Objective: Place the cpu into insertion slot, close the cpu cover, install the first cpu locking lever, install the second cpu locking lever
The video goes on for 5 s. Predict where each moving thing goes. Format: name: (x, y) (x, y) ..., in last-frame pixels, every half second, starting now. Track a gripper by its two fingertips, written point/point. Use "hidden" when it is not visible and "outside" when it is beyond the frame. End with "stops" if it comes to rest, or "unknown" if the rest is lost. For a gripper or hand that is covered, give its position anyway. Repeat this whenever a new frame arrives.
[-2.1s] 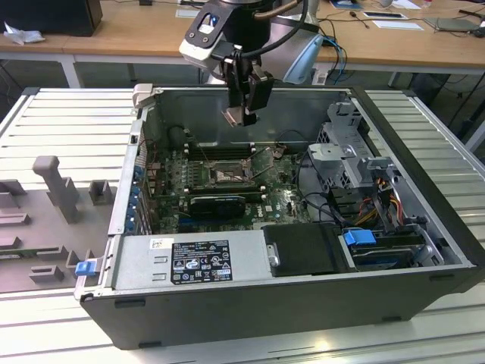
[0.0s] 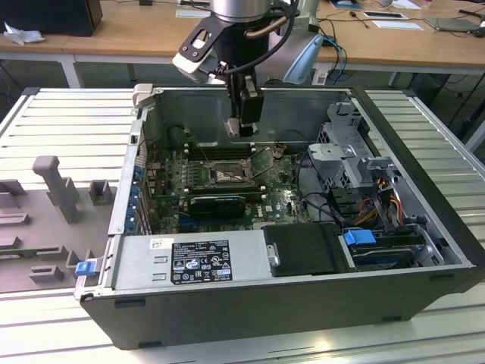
silver CPU chip: (240, 126) (240, 130) (240, 133) (239, 138) (238, 142) (237, 148) (237, 152) (236, 156) (236, 160) (235, 162) (234, 164)
gripper: (245, 136)/(239, 121) (245, 139)/(239, 123) (244, 142)/(238, 126) (243, 148)/(239, 132) (243, 151)/(239, 135) (241, 157)/(238, 141) (240, 163)/(238, 147) (240, 168)/(238, 152) (238, 169)/(236, 154) (238, 171)/(236, 156) (237, 174)/(235, 158)

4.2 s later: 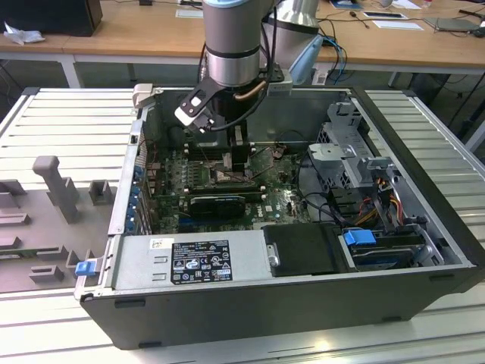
silver CPU chip: (236, 162) (235, 163) (233, 164) (231, 165) (230, 167) (230, 169) stops
gripper: (238, 171)/(236, 155) (238, 172)/(235, 156) (236, 175)/(234, 159) (232, 174)/(231, 159) (231, 176)/(229, 161) (230, 179)/(229, 163) (230, 180)/(229, 165) stops

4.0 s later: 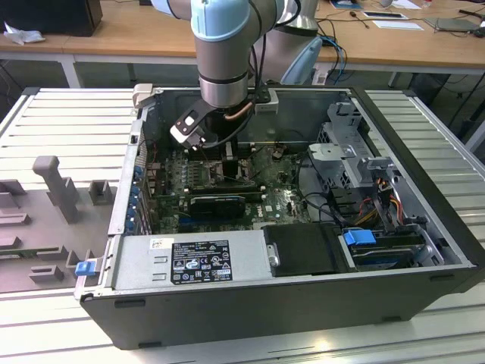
gripper: (230, 182)/(229, 166) (230, 182)/(229, 167) (230, 183)/(229, 165) (230, 182)/(229, 164) (230, 176)/(229, 165) (230, 168)/(230, 168) (230, 167)/(230, 167) (230, 165)/(230, 165) (231, 165)/(231, 164) (236, 165)/(236, 165) (237, 164)/(237, 163)

